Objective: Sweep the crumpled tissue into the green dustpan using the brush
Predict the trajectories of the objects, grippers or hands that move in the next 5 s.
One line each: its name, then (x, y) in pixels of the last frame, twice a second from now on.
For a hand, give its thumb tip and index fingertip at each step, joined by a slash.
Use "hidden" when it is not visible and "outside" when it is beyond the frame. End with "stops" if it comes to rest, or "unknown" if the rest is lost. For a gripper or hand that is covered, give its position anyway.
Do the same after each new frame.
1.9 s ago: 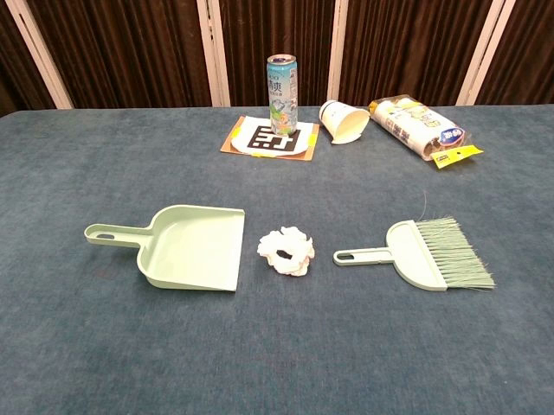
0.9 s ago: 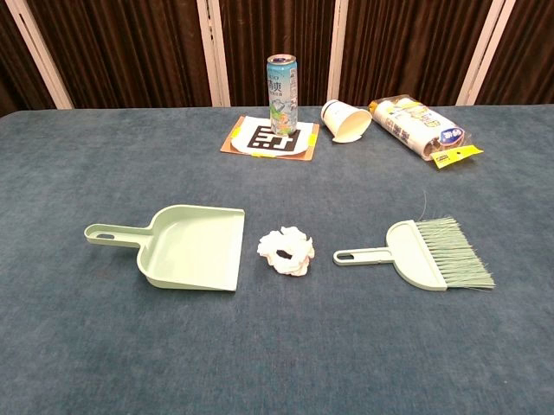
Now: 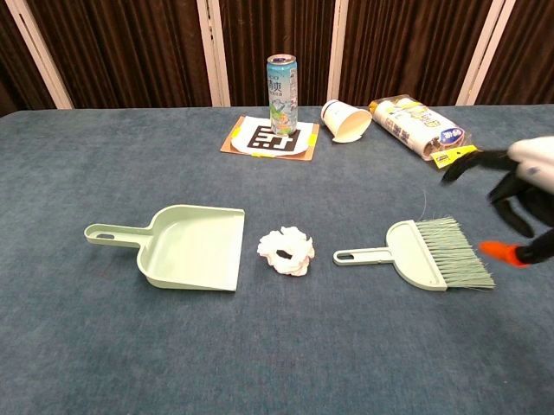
green dustpan: (183, 246) (183, 246) (183, 246) (183, 246) (183, 246) (183, 246) (183, 246) (183, 246) (183, 246) (184, 246) (202, 247)
green hand brush: (427, 255) (427, 255) (427, 255) (428, 256) (430, 250) (420, 235) (420, 230) (432, 224) (435, 225) (434, 227) (419, 235)
left robot hand: outside outside outside outside outside (0, 212)/(5, 158) (69, 211)/(99, 170) (112, 229)/(136, 199) (100, 245)/(122, 209) (111, 254)/(126, 228) (131, 244)/(144, 222)
right robot hand: (481, 246)/(445, 182) (401, 262)/(379, 218) (383, 267)/(366, 229) (373, 271)/(363, 244) (371, 257)/(365, 236) (374, 221)/(370, 199) (380, 211)/(376, 190) (392, 200)/(387, 184) (396, 199)/(392, 187) (396, 201)/(393, 192) (381, 209)/(377, 199)

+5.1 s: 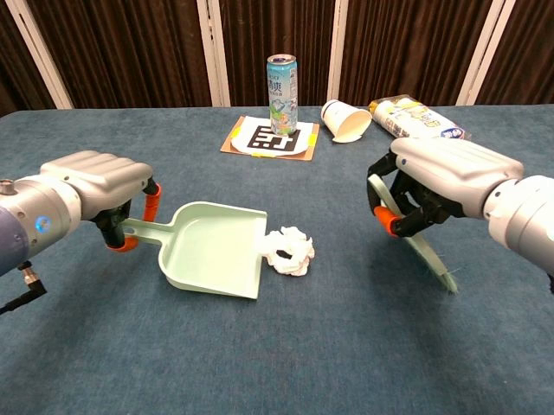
green dustpan: (205, 247) (227, 255) (248, 254) (250, 254) (249, 254) (248, 254) (246, 254) (246, 255) (247, 257) (249, 259) (251, 261)
green hand brush: (415, 237) (366, 240) (286, 249) (297, 239) (308, 240) (318, 220) (331, 169) (350, 202) (363, 215) (365, 220) (348, 227)
crumpled white tissue: (287, 251) (297, 249) (265, 237) (273, 228) (278, 226) (283, 227) (290, 231) (290, 231) (290, 233) (292, 234) (285, 240)
left robot hand: (135, 242)/(148, 221) (157, 250)/(169, 229) (178, 249)/(190, 228) (181, 248)/(191, 228) (180, 248)/(190, 228) (179, 248)/(190, 228) (177, 248)/(188, 227) (178, 249)/(188, 229) (179, 251)/(189, 230) (180, 253)/(191, 232) (182, 256)/(192, 235)
right robot hand: (377, 210)/(374, 201) (325, 204)/(324, 192) (252, 188)/(252, 179) (288, 149)/(288, 143) (311, 154)/(310, 149) (318, 135)/(317, 130) (329, 85)/(328, 76) (340, 126)/(339, 119) (354, 155)/(352, 148) (357, 169)/(354, 163) (328, 179)/(326, 173)

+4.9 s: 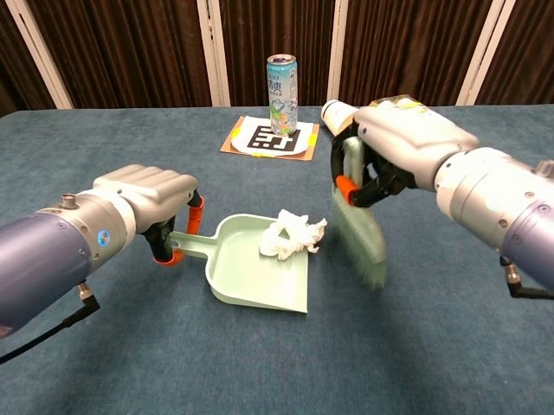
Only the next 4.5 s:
green hand brush: (359, 223) (279, 255) (293, 215) (295, 197) (311, 181) (363, 168) (424, 180) (455, 191) (466, 214) (466, 214)
crumpled white tissue: (292, 235) (244, 270) (249, 255) stops
left robot hand: (181, 255)/(191, 234) (187, 259)/(197, 238) (184, 259)/(194, 239) (185, 261)/(194, 240) (168, 266)/(198, 192) (146, 239)/(178, 155) (114, 213)/(146, 124) (89, 196)/(122, 100) (57, 184)/(90, 79) (1, 187)/(36, 68)
right robot hand: (339, 180)/(338, 173) (252, 170)/(249, 171) (272, 129)/(269, 126) (278, 91)/(275, 89) (295, 71)/(293, 70) (358, 77)/(357, 70) (426, 95)/(425, 86) (490, 110)/(473, 66) (537, 85)/(520, 25) outside

